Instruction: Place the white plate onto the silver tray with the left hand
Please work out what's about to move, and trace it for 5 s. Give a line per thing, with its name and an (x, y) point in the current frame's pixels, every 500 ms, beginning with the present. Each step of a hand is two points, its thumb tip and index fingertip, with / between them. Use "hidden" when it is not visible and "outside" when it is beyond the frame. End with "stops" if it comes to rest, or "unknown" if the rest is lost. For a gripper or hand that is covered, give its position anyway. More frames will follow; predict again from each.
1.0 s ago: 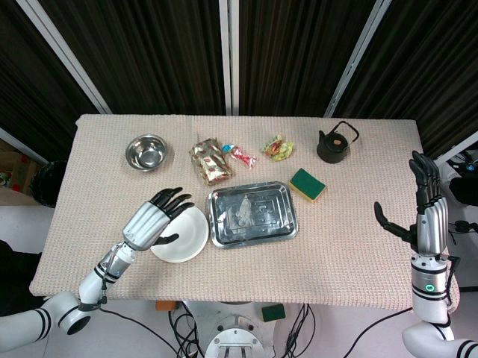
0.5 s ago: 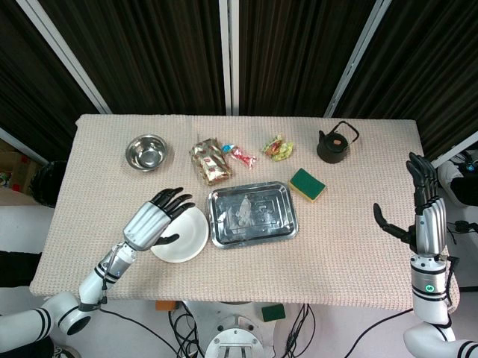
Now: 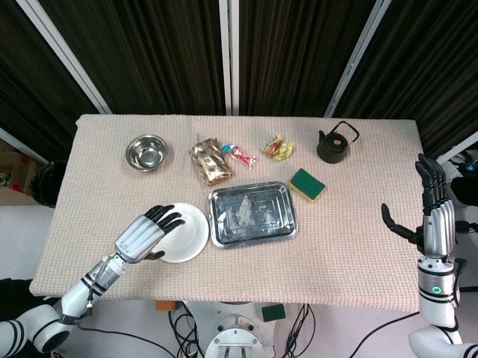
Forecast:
white plate: (178, 233) (178, 233) (178, 233) (179, 230) (180, 227) (181, 225) (190, 228) (181, 203) (196, 203) (240, 222) (250, 215)
left hand: (164, 254)/(184, 222) (158, 269)/(179, 241) (163, 264)/(181, 239) (166, 257)/(180, 239) (168, 252)/(179, 238) (170, 251)/(181, 237) (176, 251)/(185, 237) (167, 229)/(176, 214) (179, 231)/(188, 216) (222, 244)/(233, 232) (235, 236)/(246, 222)
right hand: (384, 204)/(417, 163) (395, 208)/(431, 168) (393, 208)/(426, 167) (392, 207)/(425, 167) (392, 207)/(424, 167) (394, 207)/(426, 166) (397, 207)/(430, 166) (405, 205)/(440, 166) (405, 206)/(442, 166) (414, 205)/(453, 166) (419, 206)/(459, 167)

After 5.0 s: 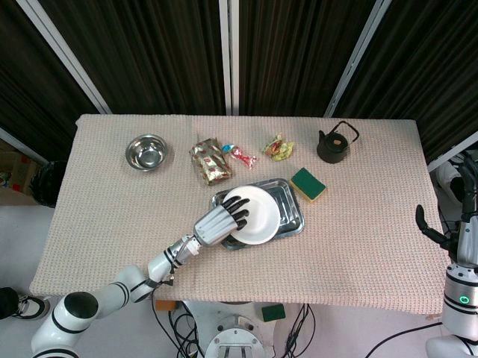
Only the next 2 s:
left hand: (235, 236)/(246, 222) (238, 236)/(246, 221) (237, 237)/(253, 216) (232, 238)/(255, 206) (217, 225)/(245, 198)

